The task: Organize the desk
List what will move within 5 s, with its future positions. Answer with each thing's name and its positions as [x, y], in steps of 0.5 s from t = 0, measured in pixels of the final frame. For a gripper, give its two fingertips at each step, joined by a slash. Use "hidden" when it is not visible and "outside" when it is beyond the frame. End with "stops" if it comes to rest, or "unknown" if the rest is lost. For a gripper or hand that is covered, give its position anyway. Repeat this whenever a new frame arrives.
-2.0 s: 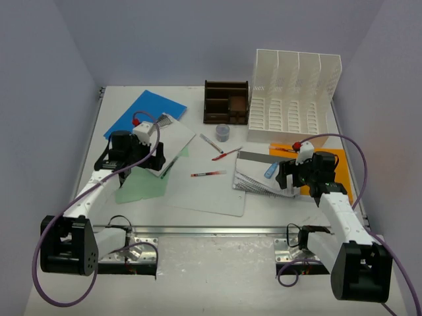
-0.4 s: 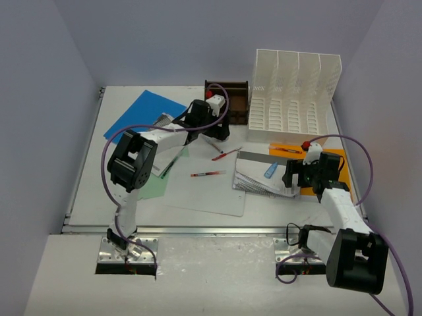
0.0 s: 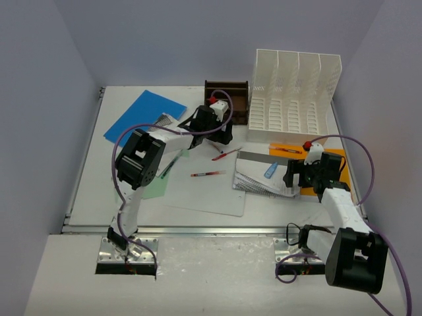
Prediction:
small clear plastic jar: [222, 132] hidden hidden hidden hidden hidden hidden hidden [237, 99] stops
robot's left gripper: [217, 131]/[232, 138] [216, 128]/[229, 134] [218, 129]/[228, 133] [232, 118]/[241, 125] [242, 94]/[252, 101] [233, 95]/[243, 101] [234, 92]/[243, 98] [232, 94]/[244, 100] [224, 82]/[241, 89] [190, 112]/[212, 115] [173, 124]/[195, 126]
robot's right gripper: [284, 178]/[304, 176] [284, 178]/[304, 177] [283, 178]/[303, 177] [283, 177]/[303, 176] [283, 176]/[303, 175] [284, 176]/[303, 175] [284, 176]/[303, 175] [284, 176]/[303, 175] [286, 169]/[304, 172] [272, 172]/[285, 175] [269, 174]/[281, 178]

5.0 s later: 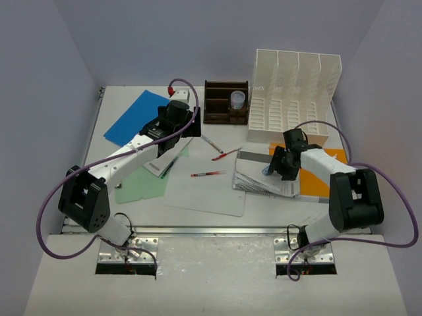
small blue correction tape: [269, 169] [270, 168] [269, 163] [263, 146] [220, 96] hidden hidden hidden [212, 111] hidden [212, 111]
robot's left gripper: [173, 124]/[195, 126] [172, 126]/[194, 128] [168, 129]/[189, 130] [164, 131]/[187, 133] [168, 130]/[189, 131] [159, 129]/[180, 128] [156, 130]/[176, 128] [154, 131]/[174, 128] [167, 129]/[185, 133] [219, 152]/[223, 162] [220, 168]/[222, 175]
robot's right gripper: [269, 174]/[281, 178] [264, 167]/[278, 175] [270, 170]/[275, 173] [263, 148]/[267, 148] [221, 101]/[224, 100] [212, 101]/[215, 99] [212, 103]/[214, 101] [207, 109]/[218, 100] [217, 101]/[230, 90] [267, 141]/[282, 140] [285, 150]/[300, 153]

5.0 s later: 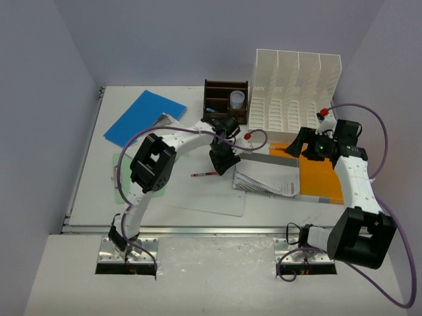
orange pen with clear cap: [208, 174] [209, 175] [209, 149] [209, 85] [215, 90] hidden hidden hidden [212, 97] stops
robot's left gripper: [220, 167]/[222, 174] [222, 174]/[223, 176] [230, 162]/[230, 163] [213, 60]/[214, 60] [219, 71]/[220, 72] [219, 68]/[220, 68] [214, 71]/[221, 75] [211, 81]/[219, 88] [203, 69]/[213, 76] [201, 75]/[211, 82] [196, 74]/[206, 81]
robot's right gripper: [285, 150]/[300, 153] [285, 153]/[299, 156] [284, 152]/[300, 155] [284, 149]/[301, 152] [285, 149]/[302, 151] [285, 150]/[302, 151] [291, 159]/[305, 160] [288, 156]/[300, 152] [285, 152]/[296, 146] [286, 154]/[295, 149] [287, 156]/[292, 152]

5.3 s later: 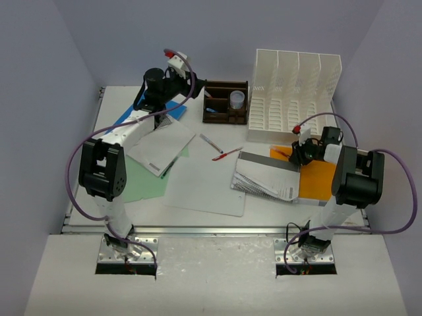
orange pen with clear cap: [286, 155] [286, 154] [278, 146] [245, 132] [230, 134] [225, 135] [221, 120] [208, 78] [208, 84] [211, 95] [210, 95]
robot's left gripper: [194, 74]/[204, 81] [193, 80]/[202, 88] [187, 93]/[198, 100] [198, 103]/[207, 104] [211, 118]/[217, 118] [216, 121]/[217, 121] [215, 110]/[215, 110] [204, 60]/[205, 61] [206, 77]/[208, 78] [200, 77]/[216, 83] [169, 86]/[183, 92]
robot's right gripper: [289, 159]/[292, 157] [292, 159]/[292, 159] [290, 144]/[290, 144] [248, 141]/[248, 141] [237, 142]/[237, 142] [231, 142]/[231, 142] [226, 148]/[237, 136] [235, 149]/[250, 136] [240, 151]/[254, 138] [236, 136]/[240, 126] [219, 154]/[217, 148]

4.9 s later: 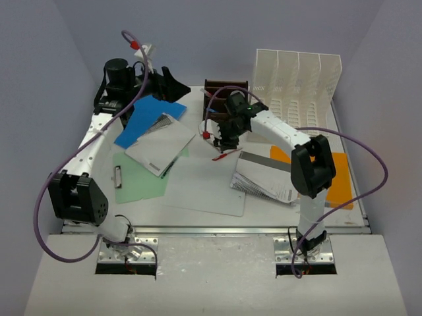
red pen: [227, 154] [227, 154] [225, 155] [223, 155] [223, 152] [223, 116] [222, 78] [216, 86] [216, 88] hidden hidden
robot's left gripper: [174, 82]/[189, 89] [159, 110]/[170, 109] [152, 114]/[162, 114] [141, 115]/[150, 112] [140, 115]/[150, 112] [136, 109]/[148, 107] [130, 103]/[144, 103] [132, 105]/[149, 106] [130, 113]/[148, 116] [148, 143]/[165, 153] [171, 172]/[176, 176]
robot's right gripper: [221, 150]/[220, 143] [216, 165]/[212, 160] [218, 161]/[214, 157] [220, 161]/[217, 159] [220, 161]/[219, 161] [209, 112]/[209, 111] [218, 66]/[218, 65] [213, 74]/[213, 73] [211, 80]/[214, 77] [211, 97]/[223, 84] [223, 116]/[236, 104]

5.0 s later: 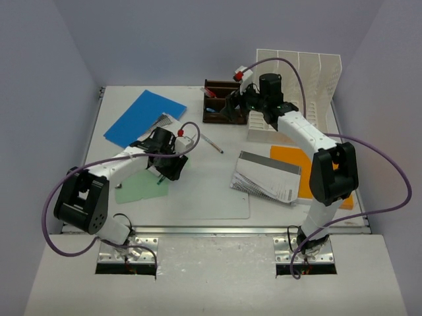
green pen: [167, 172] [167, 172] [167, 172] [172, 160] [189, 110] [210, 86] hidden hidden hidden hidden hidden
robot's left gripper: [170, 172]/[177, 177] [178, 152]/[183, 155] [178, 161]/[181, 164] [180, 159]/[181, 160] [189, 92]/[190, 93] [217, 72]/[218, 73] [220, 64]/[221, 65] [219, 76]/[223, 79] [206, 60]/[222, 70] [131, 61]/[153, 70] [135, 82]/[157, 93]
robot's right gripper: [221, 112]/[234, 100] [229, 121]/[242, 112] [233, 119]/[246, 111] [235, 121]/[248, 113] [239, 116]/[254, 107] [246, 116]/[262, 109] [249, 118]/[265, 111] [249, 119]/[265, 112] [239, 122]/[253, 112] [198, 133]/[208, 123] [199, 143]/[207, 135]

